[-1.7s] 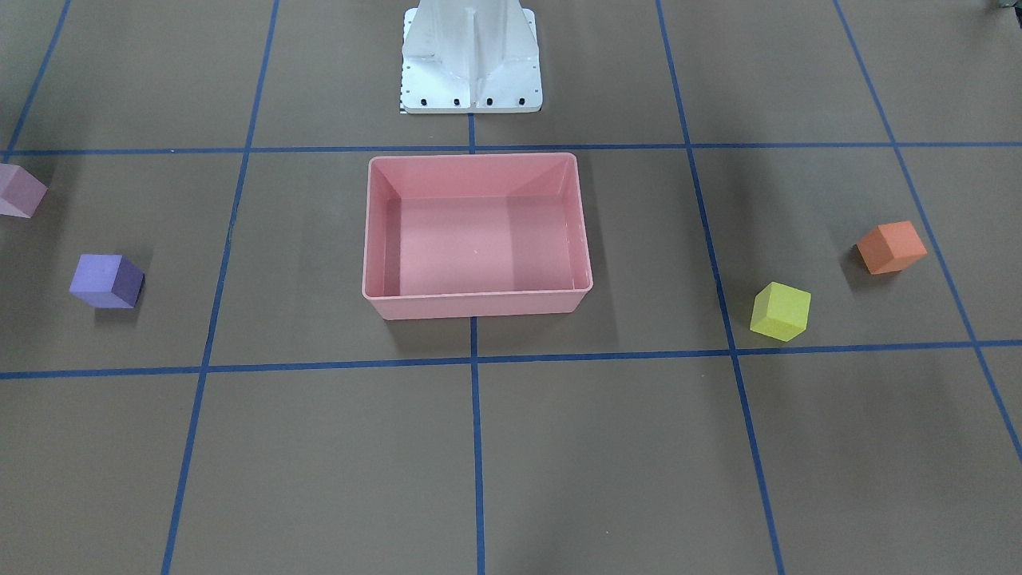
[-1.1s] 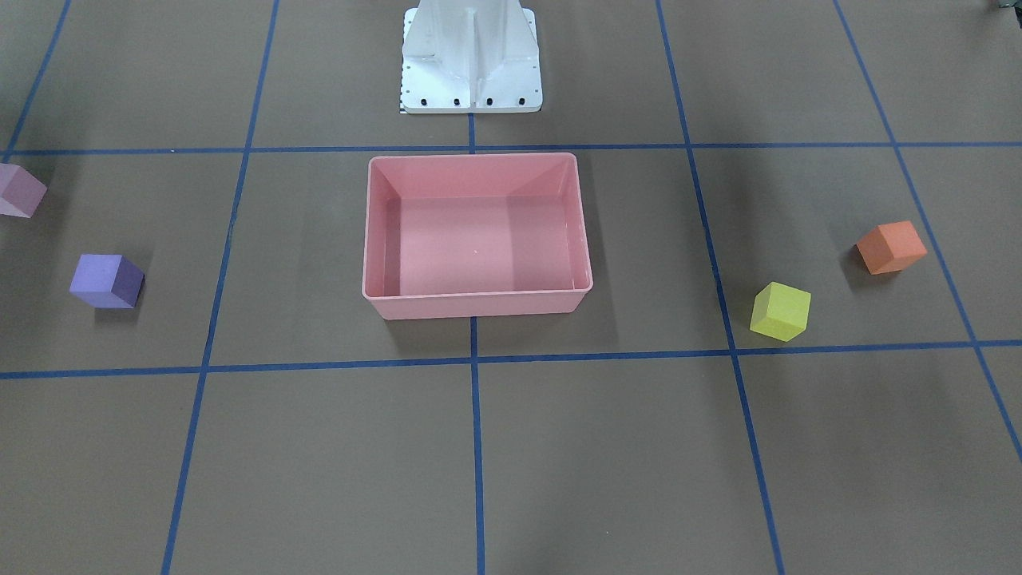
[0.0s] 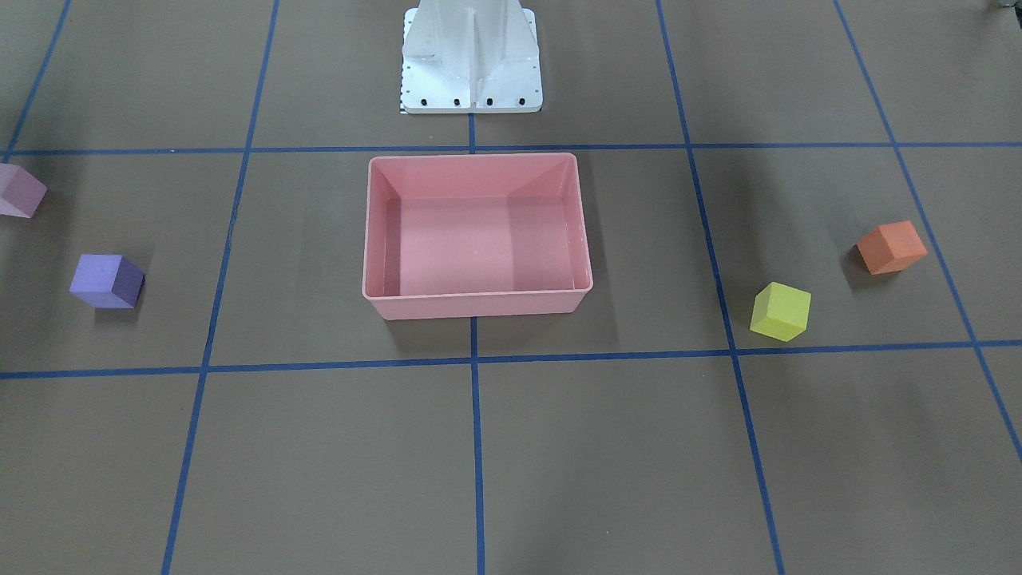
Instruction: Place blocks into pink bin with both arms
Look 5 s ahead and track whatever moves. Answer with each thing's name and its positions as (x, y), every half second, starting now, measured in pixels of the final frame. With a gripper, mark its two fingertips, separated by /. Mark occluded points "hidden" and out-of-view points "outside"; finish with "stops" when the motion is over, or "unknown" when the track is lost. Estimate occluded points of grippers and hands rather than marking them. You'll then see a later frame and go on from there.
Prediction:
orange block: (891, 248) (891, 248) (891, 248) (891, 247) (891, 246) (891, 244) (860, 236) (828, 228) (798, 220) (776, 217) (754, 214)
robot's left gripper: outside (1010, 255)/(961, 257) (958, 253)/(910, 256) (940, 251)/(893, 254) (917, 248)/(870, 249) (907, 239)/(873, 239) (901, 225)/(872, 225) (869, 214)/(836, 215) (807, 211)/(777, 214) (764, 204)/(736, 208) (759, 205)/(730, 208)
robot's right gripper: outside outside outside outside outside outside outside outside (47, 256)/outside (94, 257)/(33, 267) (112, 260)/(52, 271)

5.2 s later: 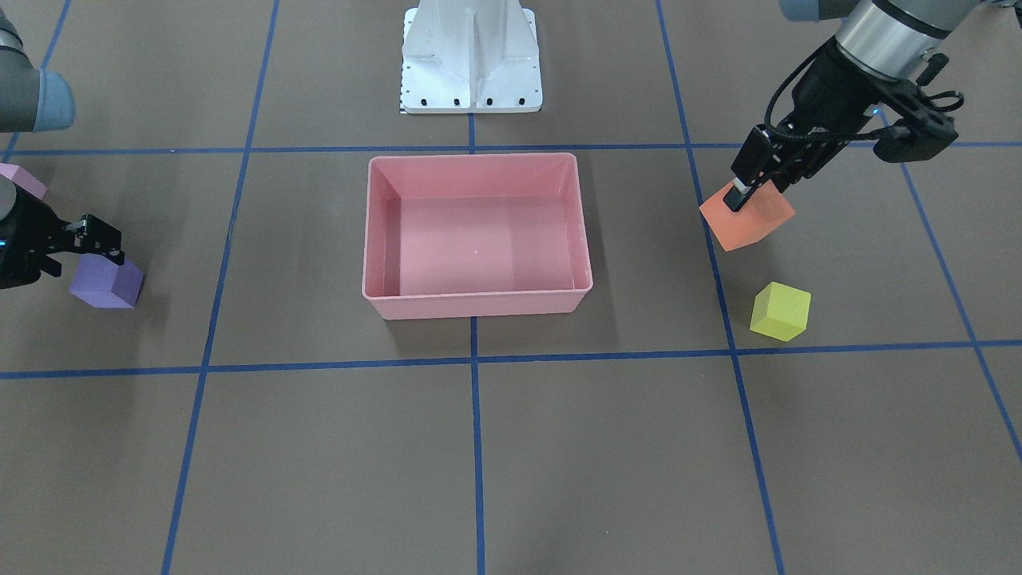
orange block: (746, 212) (713, 205) (681, 198) (614, 192) (517, 188) (490, 202) (463, 217) (444, 227) stops
purple block: (107, 281) (106, 281) (104, 281) (90, 281) (65, 280) (99, 265) (132, 250) (193, 235) (315, 219) (408, 207) (448, 202)
robot's left gripper: (759, 205)/(730, 209) (756, 205)/(728, 209) (718, 197)/(689, 201) (621, 174)/(594, 180) (523, 181)/(497, 189) (491, 194)/(461, 203) (514, 158)/(461, 167) (615, 191)/(548, 192) (744, 256)/(670, 246) (791, 306)/(725, 290) (815, 322)/(754, 306)
robot's right gripper: (114, 263)/(54, 273) (124, 272)/(64, 282) (126, 276)/(71, 286) (112, 280)/(72, 287) (80, 276)/(40, 285) (68, 274)/(30, 283) (103, 267)/(68, 275) (212, 231)/(176, 238) (343, 220)/(305, 226) (442, 208)/(403, 215) (481, 205)/(443, 211)

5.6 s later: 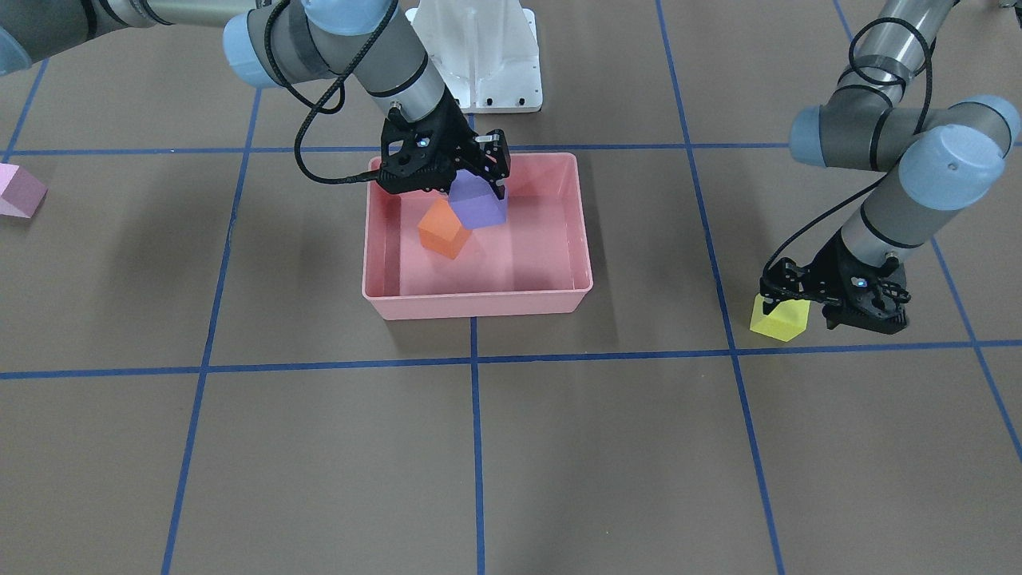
purple block: (477, 198) (481, 226) (484, 244) stops
yellow block: (781, 311) (781, 311) (781, 311) (781, 311) (778, 310) (772, 306) (765, 302) (733, 285) (681, 258) (630, 232) (583, 210)
robot's left gripper: (825, 325)/(767, 311) (829, 335)/(772, 323) (825, 334)/(769, 323) (822, 332)/(766, 322) (804, 323)/(751, 313) (793, 316)/(741, 306) (782, 310)/(748, 304) (765, 298)/(734, 296) (726, 282)/(692, 282) (655, 236)/(618, 240) (585, 208)/(548, 212)
robot's right gripper: (497, 201)/(460, 207) (503, 203)/(464, 209) (519, 193)/(462, 201) (521, 189)/(464, 197) (512, 196)/(453, 205) (424, 219)/(357, 222) (256, 231)/(181, 234) (100, 219)/(18, 229) (5, 193)/outside outside outside

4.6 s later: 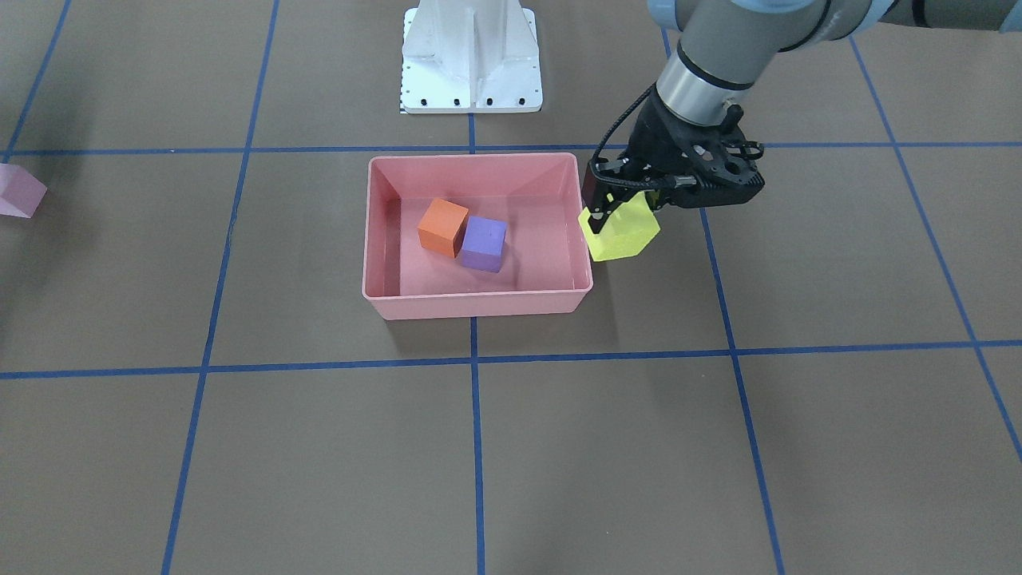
yellow block: (618, 225) (572, 205) (538, 190) (526, 184) (519, 180) (514, 179) (508, 188) (502, 197) stops
light pink block: (16, 190) (16, 190) (16, 190) (16, 190) (16, 190) (16, 190) (16, 190) (16, 190) (15, 204) (13, 223) (33, 244)
robot's left gripper: (634, 228)/(597, 231) (575, 205)/(538, 208) (552, 195)/(516, 198) (543, 190)/(508, 193) (532, 185)/(497, 187) (529, 182)/(494, 184) (522, 179)/(488, 181) (527, 175)/(481, 177) (531, 170)/(474, 172) (543, 169)/(484, 168) (641, 210)/(577, 209)
robot's right gripper: outside outside outside outside (0, 184)/outside (8, 184)/outside (10, 184)/outside (14, 184)/outside (14, 186)/outside (2, 192)/outside (3, 239)/outside

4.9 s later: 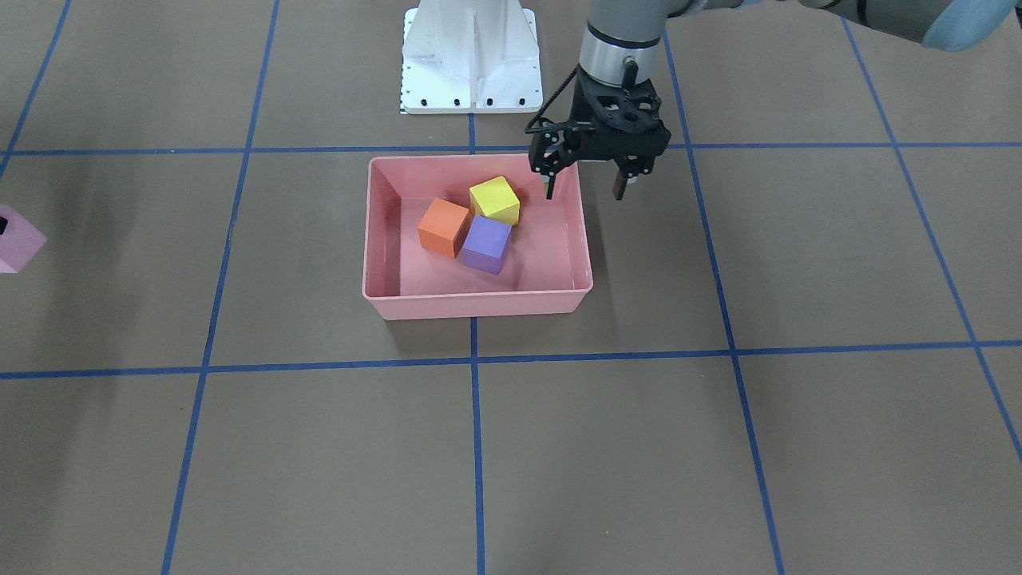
light pink block: (11, 238) (117, 265) (299, 240) (424, 226) (477, 231) (529, 236) (547, 251) stops
robot's left gripper: (612, 198)/(549, 197) (772, 249)/(703, 241) (887, 295)/(816, 284) (979, 310)/(902, 295) (998, 304)/(921, 290) (1003, 300)/(926, 287) (1016, 288)/(941, 277) outside/(992, 255) outside outside outside
robot's right gripper: outside (107, 260)/(71, 262) (320, 232)/(280, 234) (479, 206)/(442, 211) (549, 208)/(514, 212) (563, 199)/(526, 204) (551, 178)/(487, 183) (372, 200)/(298, 202) (133, 220)/(51, 234) outside outside

